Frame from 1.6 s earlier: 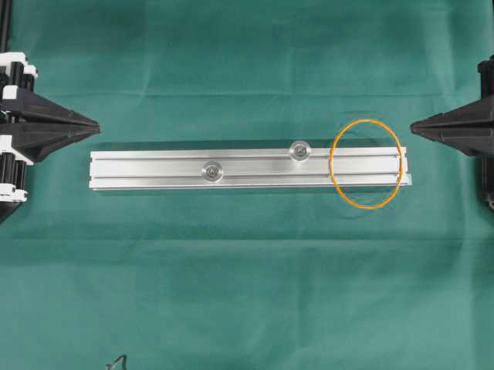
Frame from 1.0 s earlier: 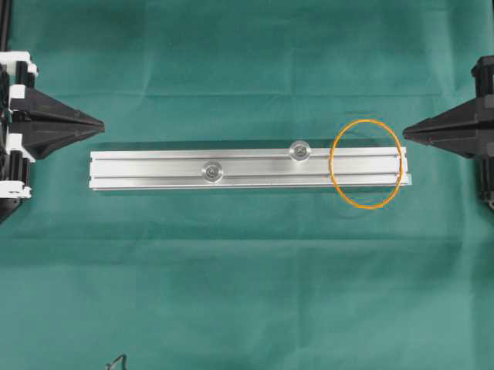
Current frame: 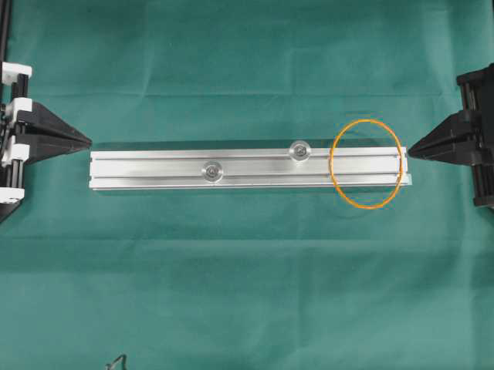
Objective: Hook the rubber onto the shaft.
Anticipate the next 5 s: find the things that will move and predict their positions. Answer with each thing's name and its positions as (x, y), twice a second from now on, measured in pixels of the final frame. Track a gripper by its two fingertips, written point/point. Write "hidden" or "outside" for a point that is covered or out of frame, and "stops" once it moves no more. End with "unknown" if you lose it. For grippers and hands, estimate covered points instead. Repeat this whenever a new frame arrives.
robot's right gripper: (415, 158)/(414, 156) (461, 160)/(461, 158) (468, 157)/(468, 156) (470, 183)/(473, 129) (469, 183)/(473, 127) (448, 183)/(452, 127) (401, 183)/(405, 127) (383, 184)/(387, 128) (383, 185)/(387, 129) (378, 194)/(382, 139) (372, 215)/(375, 163)

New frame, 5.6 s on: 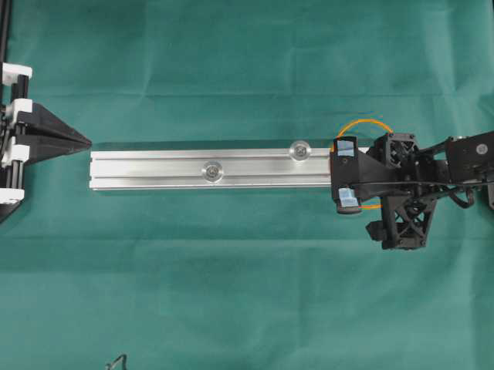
orange rubber band: (366, 163) (366, 163) (368, 166) (370, 169) (371, 170) (373, 169) (379, 161) (382, 157) (362, 156) (341, 154) (319, 153)
robot's right gripper: (363, 234)/(366, 184) (366, 239)/(369, 192) (367, 233)/(368, 200) (367, 218)/(368, 214) (364, 217)/(365, 214) (374, 212)/(374, 208) (388, 199)/(388, 195) (394, 195)/(394, 191) (391, 194)/(391, 190) (361, 193)/(361, 189) (323, 189)/(324, 185)

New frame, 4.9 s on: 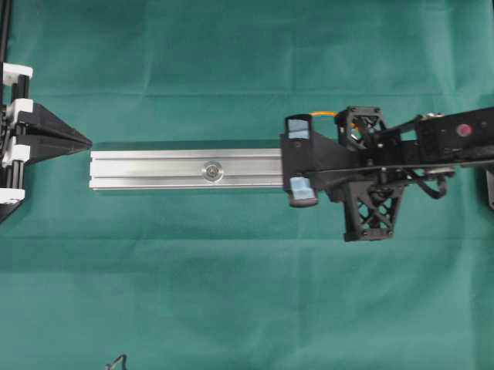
orange rubber band: (324, 153) (308, 152) (303, 153) (302, 154) (302, 156) (301, 161) (300, 171) (300, 182) (303, 192) (303, 195) (294, 191)
robot's right gripper: (329, 190)/(329, 186) (309, 189)/(310, 185) (309, 189)/(309, 185) (309, 192)/(309, 188) (307, 192)/(307, 189) (307, 193)/(307, 190) (304, 206)/(304, 202) (305, 220)/(305, 216) (304, 238)/(303, 234) (303, 243)/(303, 239) (287, 238)/(289, 235)

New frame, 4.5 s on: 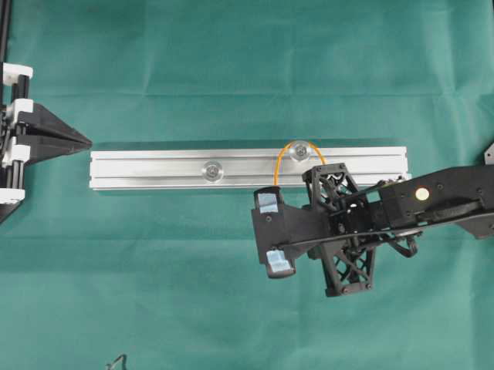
orange rubber band: (303, 195) (295, 191) (286, 187) (280, 182) (276, 177) (268, 164) (267, 150) (262, 152) (257, 154) (253, 156) (250, 156)
robot's right gripper: (304, 243)/(303, 239) (287, 238)/(289, 235) (264, 236)/(266, 233) (245, 227)/(247, 224) (239, 219)/(241, 216) (230, 194)/(233, 192) (229, 172)/(231, 169) (223, 171)/(226, 169) (202, 173)/(205, 171) (197, 177)/(200, 176) (192, 174)/(194, 172)

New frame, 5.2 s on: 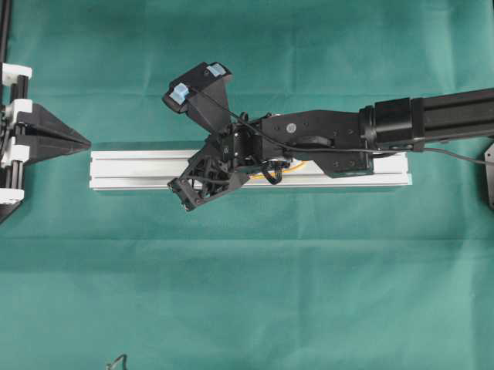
robot's right gripper: (191, 177)/(194, 175) (188, 179)/(191, 177) (187, 186)/(190, 184) (199, 195)/(201, 193) (219, 198)/(222, 196) (235, 194)/(238, 192) (237, 192)/(240, 190) (224, 200)/(254, 182) (224, 197)/(258, 174) (225, 192)/(259, 166) (237, 179)/(272, 151)

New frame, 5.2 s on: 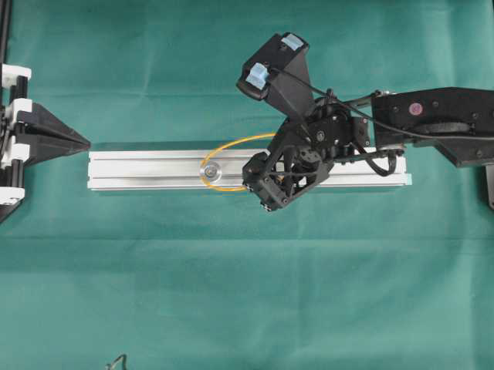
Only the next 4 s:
robot's right gripper: (238, 178)/(273, 149) (242, 169)/(269, 131) (249, 174)/(262, 125) (262, 166)/(272, 129) (296, 165)/(305, 127) (325, 162)/(331, 123) (331, 162)/(337, 123) stops

